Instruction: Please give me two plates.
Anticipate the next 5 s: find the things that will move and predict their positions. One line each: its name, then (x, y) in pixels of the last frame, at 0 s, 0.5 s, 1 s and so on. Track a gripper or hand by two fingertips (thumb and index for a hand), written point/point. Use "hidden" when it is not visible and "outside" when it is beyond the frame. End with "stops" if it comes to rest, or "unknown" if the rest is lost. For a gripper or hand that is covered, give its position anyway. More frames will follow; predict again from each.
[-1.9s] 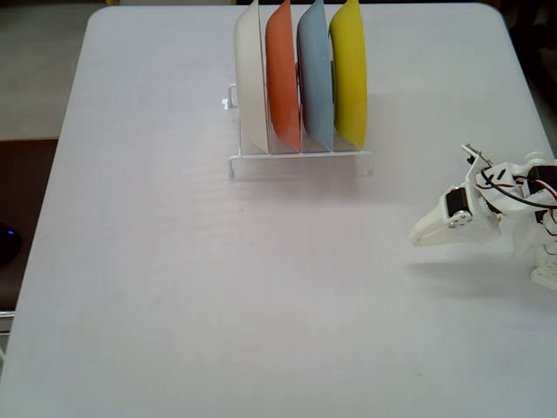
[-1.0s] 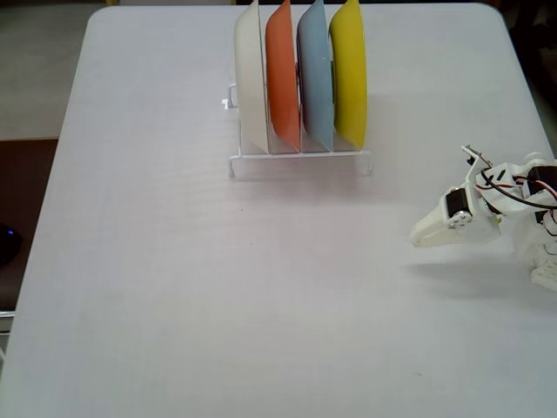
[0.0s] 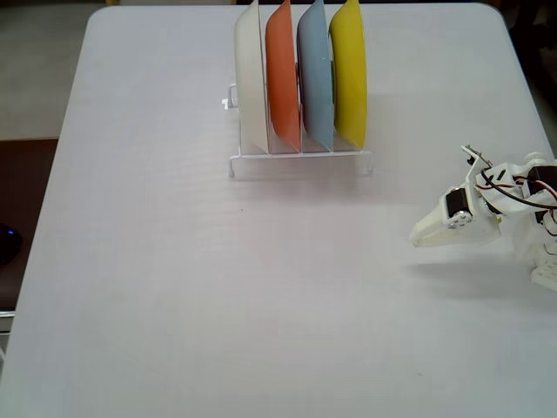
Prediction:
yellow plate: (349, 73) (349, 73) (349, 73) (349, 73) (349, 73) (349, 73) (349, 73) (349, 73) (349, 73) (353, 71) (367, 42)
gripper: (410, 234)/(410, 234) (410, 234)/(410, 234) (410, 234)/(410, 234) (410, 235)/(410, 234) (401, 175)/(401, 175) (423, 89)/(423, 87) (414, 63)/(400, 50) (384, 60)/(362, 49) (377, 48)/(353, 43) (363, 32)/(357, 30) outside

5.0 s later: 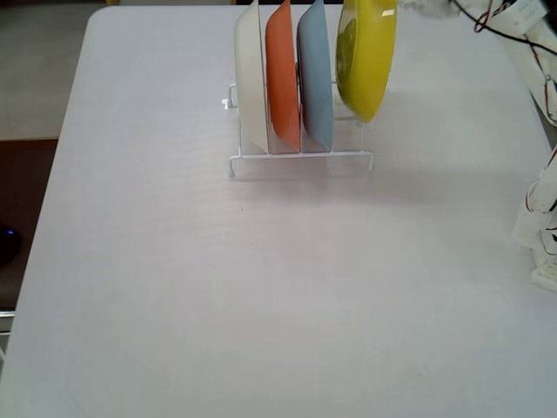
yellow plate: (367, 42) (382, 23) (388, 35) (381, 91) (332, 116) (287, 111) (278, 106) (278, 105) (269, 111) (255, 120) (158, 185)
human hand: outside outside outside outside outside outside outside (165, 121)/(191, 176) (158, 120)/(183, 181) (147, 118)/(168, 188) (60, 146)/(80, 211)
gripper: outside outside outside outside (383, 11)/(384, 10) (362, 11)/(363, 10) (358, 11)/(359, 11) (358, 11)/(359, 10) (355, 16)/(355, 16) (343, 55)/(364, 22) (396, 46)/(402, 26)

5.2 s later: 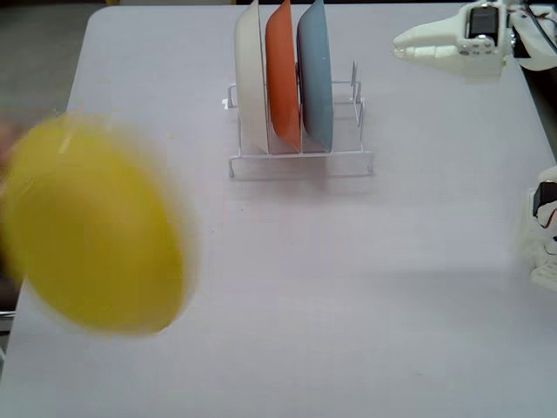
blue plate: (316, 74) (316, 74) (316, 74) (319, 74) (330, 59) (347, 35) (368, 40) (356, 73) (304, 82) (271, 71) (260, 68)
gripper: (397, 43)/(397, 41) (366, 34)/(359, 26) (336, 33)/(313, 21) (323, 37)/(312, 30) outside outside outside outside outside outside outside

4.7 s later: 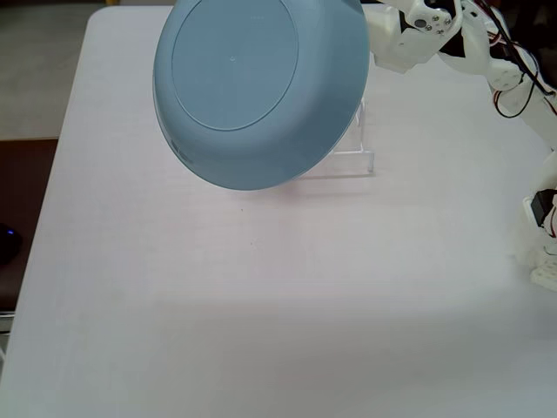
blue plate: (261, 69) (259, 68) (259, 60) (259, 50) (249, 74) hidden hidden hidden hidden hidden hidden
human hand: outside outside (158, 138)/(180, 138) (161, 126)/(184, 133) (149, 141)/(173, 152) outside outside outside outside outside outside
gripper: outside outside outside outside (362, 43)/outside (435, 78)/(460, 36) (424, 140)/(430, 99) (408, 187)/(400, 161) (397, 205)/(397, 205) stops

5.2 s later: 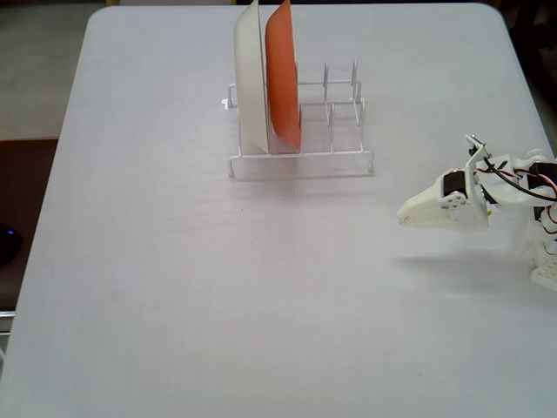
gripper: (399, 210)/(399, 210) (407, 230)/(407, 230) stops

